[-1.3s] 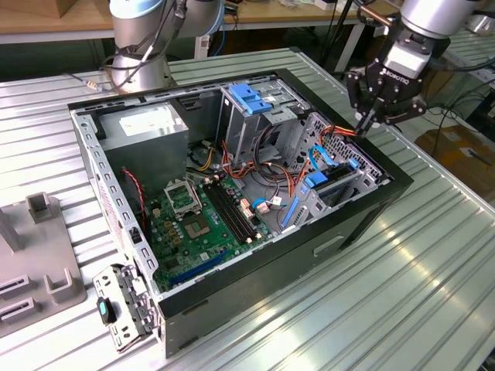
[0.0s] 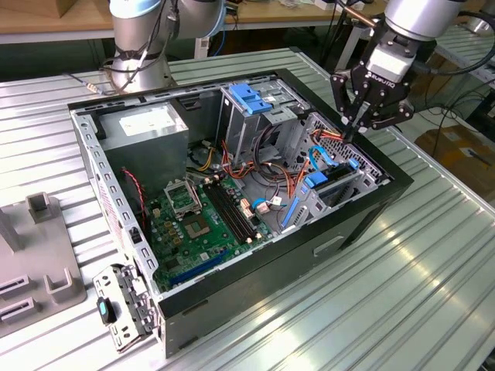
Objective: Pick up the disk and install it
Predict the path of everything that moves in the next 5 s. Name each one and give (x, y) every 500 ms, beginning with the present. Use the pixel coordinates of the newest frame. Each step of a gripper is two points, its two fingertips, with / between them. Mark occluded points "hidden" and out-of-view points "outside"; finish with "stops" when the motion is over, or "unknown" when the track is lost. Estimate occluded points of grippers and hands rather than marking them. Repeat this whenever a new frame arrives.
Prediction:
black SATA power connector with colored wires: (345, 141) (344, 141) (344, 142) (343, 143) (342, 143) (342, 144) (341, 145) (341, 145) stops
gripper: (347, 135)/(351, 137) (346, 135)/(350, 137) (346, 136)/(349, 137) (345, 137)/(348, 138) (345, 138)/(348, 140) (344, 139)/(347, 141) (344, 139)/(347, 142) stops

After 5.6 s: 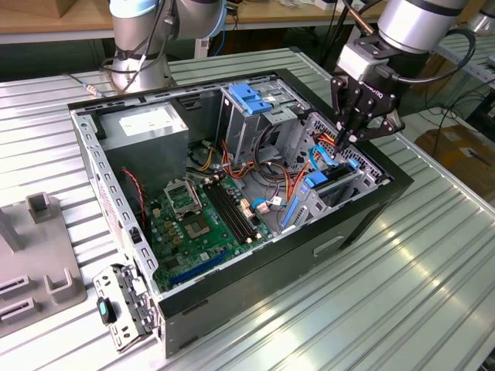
black SATA power connector with colored wires: (337, 149) (337, 150) (338, 151) (338, 151) (339, 153) (339, 154) (340, 155) (341, 157) stops
gripper: (342, 142)/(344, 145) (342, 143)/(345, 145) (343, 143)/(345, 146) (343, 144)/(346, 146) (343, 145)/(346, 147) (344, 147)/(347, 149) (346, 148)/(348, 151) (346, 149)/(349, 152) stops

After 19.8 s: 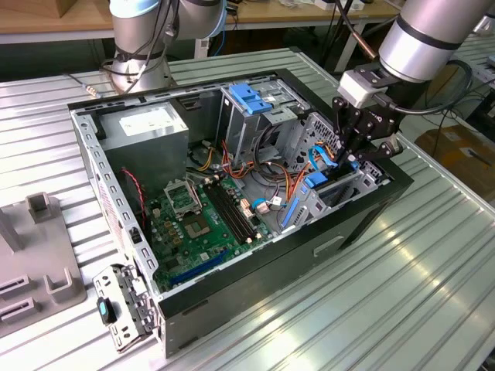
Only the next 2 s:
gripper: (341, 161)/(343, 163) (338, 159)/(345, 166) (341, 151)/(351, 162) (346, 144)/(357, 155) (343, 145)/(354, 157)

